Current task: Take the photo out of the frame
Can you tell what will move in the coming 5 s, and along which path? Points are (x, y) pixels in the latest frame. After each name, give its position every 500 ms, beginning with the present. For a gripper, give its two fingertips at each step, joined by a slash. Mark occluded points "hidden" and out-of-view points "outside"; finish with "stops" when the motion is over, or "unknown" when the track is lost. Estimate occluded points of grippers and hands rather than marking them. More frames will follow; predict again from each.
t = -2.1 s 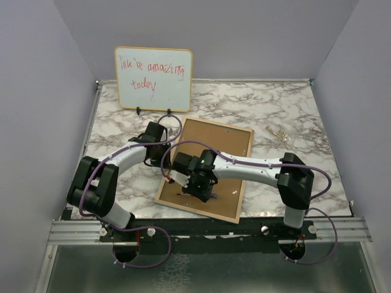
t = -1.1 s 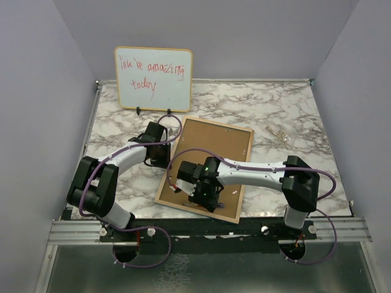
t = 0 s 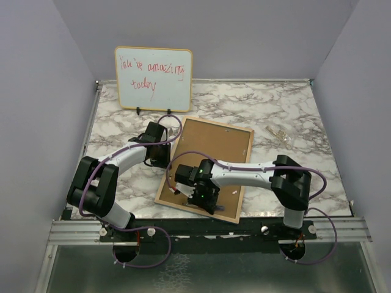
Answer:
blue-handled screwdriver: (205, 206) (206, 202) (209, 197) (226, 179) (253, 160) (264, 169) (267, 167) (271, 168) (274, 169) stops
robot's left gripper: (168, 167)/(171, 167) (168, 167)/(171, 167) (167, 167)/(171, 167) (161, 162)/(170, 162) (155, 157)/(165, 157) (153, 156)/(166, 156) stops
robot's right gripper: (212, 212)/(213, 209) (210, 210)/(211, 208) (210, 206)/(212, 203) (222, 179)/(224, 177) (251, 157)/(254, 157) (259, 172)/(262, 173) (263, 170)/(266, 171) (267, 168)/(273, 171) (274, 168)/(276, 169) (272, 155)/(280, 159) (256, 150)/(271, 157)

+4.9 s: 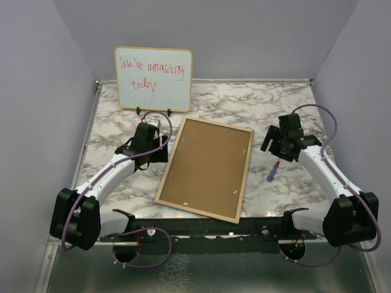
robot's left gripper: (151, 156)/(167, 156) (152, 156)/(168, 157) (155, 156)/(171, 157) (156, 156)/(172, 158) (156, 157)/(173, 159) (163, 158)/(179, 157) (161, 167)/(174, 165) (164, 165)/(168, 164) (166, 165)/(168, 165) (167, 169)/(169, 169) (167, 168)/(169, 168)
robot's right gripper: (262, 149)/(279, 156) (239, 168)/(251, 173) (240, 179)/(251, 182) (242, 182)/(250, 184) (245, 182)/(246, 182) (242, 177)/(242, 177) (239, 172)/(240, 172) (237, 168)/(243, 167) (221, 167)/(233, 163) (184, 209)/(192, 196) (181, 232)/(181, 217)

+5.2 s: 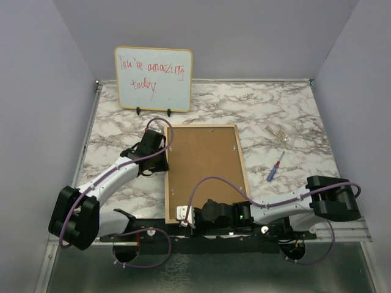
robot's left gripper: (167, 168)/(169, 168) (167, 168)/(169, 168) (167, 169)/(169, 169) (167, 169)/(169, 168) (161, 167)/(178, 164) (173, 166)/(184, 159) (179, 158)/(186, 155) (177, 158)/(186, 155) (181, 159)/(184, 158) (179, 159)/(183, 158) (173, 157)/(177, 155)
robot's right gripper: (180, 233)/(180, 220) (178, 228)/(178, 218) (177, 224)/(177, 219) (176, 221)/(176, 220) (181, 222)/(181, 221) (180, 217)/(180, 216) (184, 217)/(184, 216) (184, 218)/(184, 217) (184, 218)/(184, 217) (183, 220)/(185, 211) (207, 189)/(221, 183)

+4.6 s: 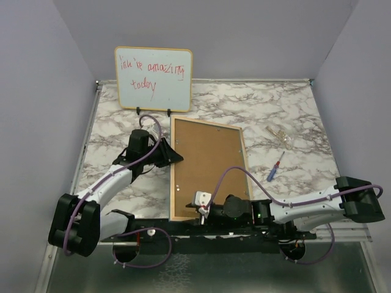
blue wooden picture frame: (210, 168) (206, 167) (206, 167) (206, 167) (205, 167) (204, 166) (200, 163) (191, 154) (191, 151) (193, 150) (194, 156)
brown backing board: (210, 168) (206, 167) (206, 167) (206, 167) (205, 167) (204, 166) (200, 163) (192, 154) (192, 152) (195, 152) hidden
robot's left gripper: (178, 159)/(182, 157) (173, 157)/(177, 156) (173, 157)/(177, 156) (173, 157)/(176, 156) (172, 157)/(176, 155) (171, 155)/(175, 154) (169, 148)/(174, 147) (170, 132)/(175, 131) (175, 122)/(179, 121) (198, 123)/(203, 124) (224, 136)/(229, 138)
robot's right gripper: (182, 221)/(185, 207) (221, 181)/(235, 179) (228, 189)/(244, 191) (223, 185)/(239, 187) (224, 186)/(239, 189) (221, 192)/(235, 194) (224, 185)/(237, 186) (218, 185)/(229, 177) (200, 194)/(214, 179) (216, 176)/(233, 173) (250, 178)/(267, 185)

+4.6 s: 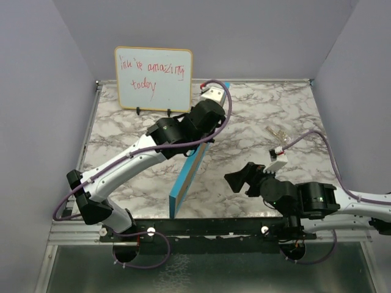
blue wooden picture frame: (198, 151) (192, 157) (187, 163) (184, 168) (189, 172) stops
robot's left gripper: (206, 127)/(211, 129) (226, 137)/(231, 138) (230, 157)/(235, 159) (217, 169)/(221, 172) (222, 180)/(230, 184) (198, 164)/(216, 168) (158, 147)/(179, 146) (147, 155)/(168, 157) (144, 152)/(166, 153) (141, 149)/(163, 150) (140, 149)/(163, 149)
robot's right gripper: (226, 175)/(243, 177) (252, 178)/(269, 186) (253, 178)/(270, 187) (256, 178)/(272, 188) (259, 177)/(273, 187) (251, 180)/(268, 188) (229, 175)/(247, 182) (214, 174)/(230, 180) (218, 177)/(234, 183) (222, 178)/(228, 180) (223, 170)/(224, 170)

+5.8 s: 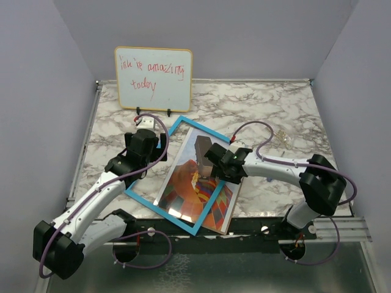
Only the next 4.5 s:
blue wooden picture frame: (187, 170) (186, 173) (178, 175) (169, 173) (165, 171) (161, 169) (161, 168) stops
robot's left gripper: (140, 148)/(162, 149) (140, 149)/(162, 149) (139, 148)/(162, 149) (138, 148)/(161, 148) (139, 148)/(161, 148) (142, 149)/(165, 150) (149, 150)/(170, 152) (150, 150)/(171, 153) stops
robot's right gripper: (216, 175)/(230, 180) (219, 179)/(228, 182) (219, 171)/(223, 172) (202, 162)/(205, 162) (194, 160)/(204, 161) (216, 172)/(233, 176) (224, 192)/(238, 197) (229, 195)/(232, 197) (232, 189)/(232, 189) (234, 170)/(243, 174)

